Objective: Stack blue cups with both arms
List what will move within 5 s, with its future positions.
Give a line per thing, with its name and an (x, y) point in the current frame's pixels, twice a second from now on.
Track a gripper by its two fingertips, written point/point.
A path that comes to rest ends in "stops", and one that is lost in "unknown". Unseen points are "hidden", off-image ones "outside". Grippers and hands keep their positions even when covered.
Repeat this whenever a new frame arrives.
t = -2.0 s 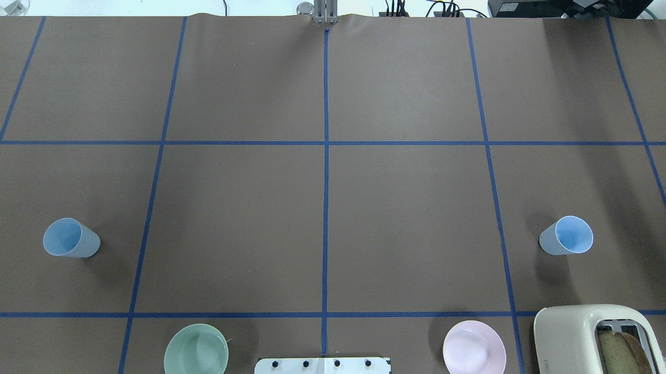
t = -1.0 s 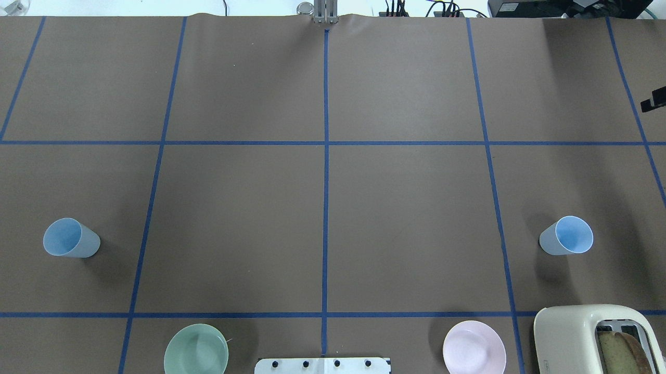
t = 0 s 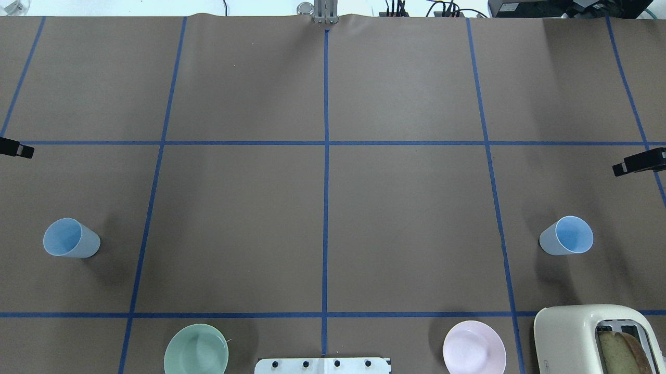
light blue cup: (72, 238) (72, 238) (72, 238) (72, 238) (72, 238) (72, 238) (89, 228) (120, 211) (151, 194) (188, 178) (229, 162)
robot's left gripper: outside/(30, 153) (25, 162)/(57, 170) (23, 191)/(54, 200) (34, 206)/(64, 217) (41, 216)/(69, 228) (42, 220)/(68, 230) (58, 227)/(65, 230) (71, 229)/(72, 230) (119, 201)/(120, 201) (186, 165)/(187, 165) (221, 158)/(222, 158)
robot's right gripper: (616, 171)/(652, 166) (613, 171)/(649, 167) (613, 171)/(649, 167) (613, 171)/(648, 167) (612, 171)/(648, 167) (611, 170)/(647, 166) (611, 170)/(646, 166) (609, 172)/(644, 170) (594, 178)/(630, 176) (570, 190)/(606, 188) (570, 212)/(605, 209)

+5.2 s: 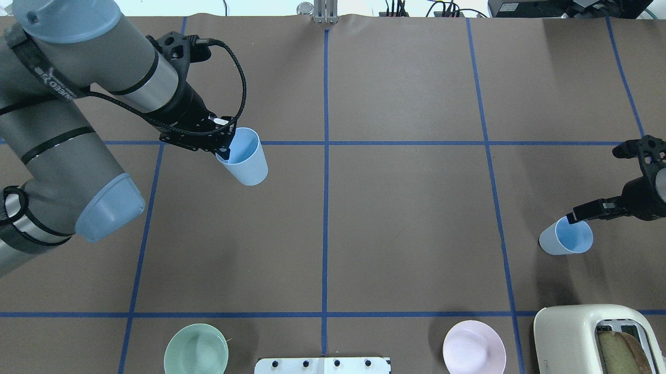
light blue cup: (243, 157) (248, 154) (254, 152) (274, 157) (298, 172) (322, 190) (325, 198) stops
light blue cup: (566, 236) (566, 236) (566, 235) (569, 225) (559, 177) (545, 118) (538, 95) (535, 90) (508, 76) (421, 102) (355, 143)
robot's left gripper: (226, 156)/(227, 156) (230, 153)/(231, 153) (235, 151)/(236, 151) (254, 153)/(255, 153) (283, 175)/(285, 175) (306, 189)/(307, 188) (308, 196)/(310, 196) (313, 198)/(316, 198) (279, 172)/(316, 170) (164, 116)/(202, 116) (64, 89)/(100, 95)
robot's right gripper: (569, 219)/(604, 215) (565, 229)/(598, 223) (572, 233)/(583, 232) (578, 229)/(579, 229) (568, 180)/(569, 180) (558, 117)/(559, 117) (553, 96)/(554, 96) (553, 93)/(554, 93) (525, 75)/(527, 75) (438, 99)/(440, 99) (369, 147)/(371, 147)

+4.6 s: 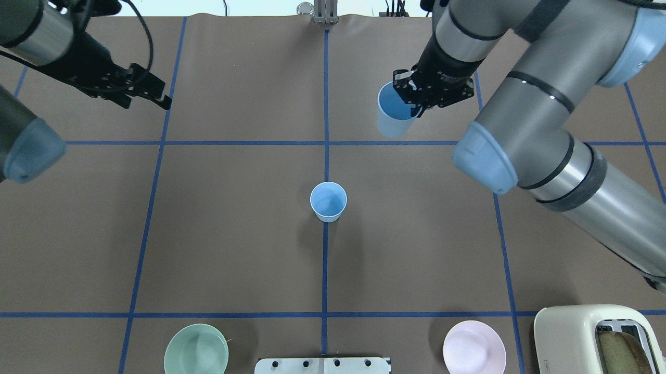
light blue cup: (396, 109) (339, 156) (326, 168) (323, 172) (323, 177) (323, 183) (325, 185) (325, 189) (326, 195) stops
robot's left gripper: (133, 105)/(170, 106) (40, 86)/(75, 93) outside/(30, 95) outside/(24, 97) stops
robot's right gripper: (415, 112)/(417, 112) (357, 158)/(358, 159) (342, 172)/(343, 173) (341, 173)/(342, 174) (342, 176)/(343, 176) (340, 184)/(342, 184) (342, 185)/(344, 186) (342, 186)/(344, 186) (334, 185)/(350, 186) (329, 172)/(367, 175) (395, 90)/(440, 94)

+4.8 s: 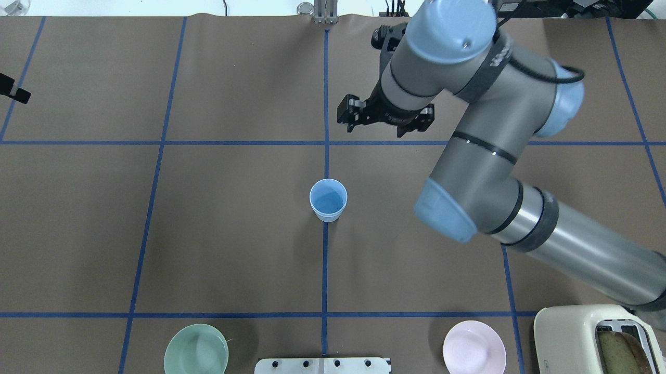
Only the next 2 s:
robot's left gripper: outside/(26, 99) outside outside outside outside
robot's right gripper: (351, 130)/(396, 134) (473, 59)/(518, 60) (619, 54)/(663, 48) outside outside

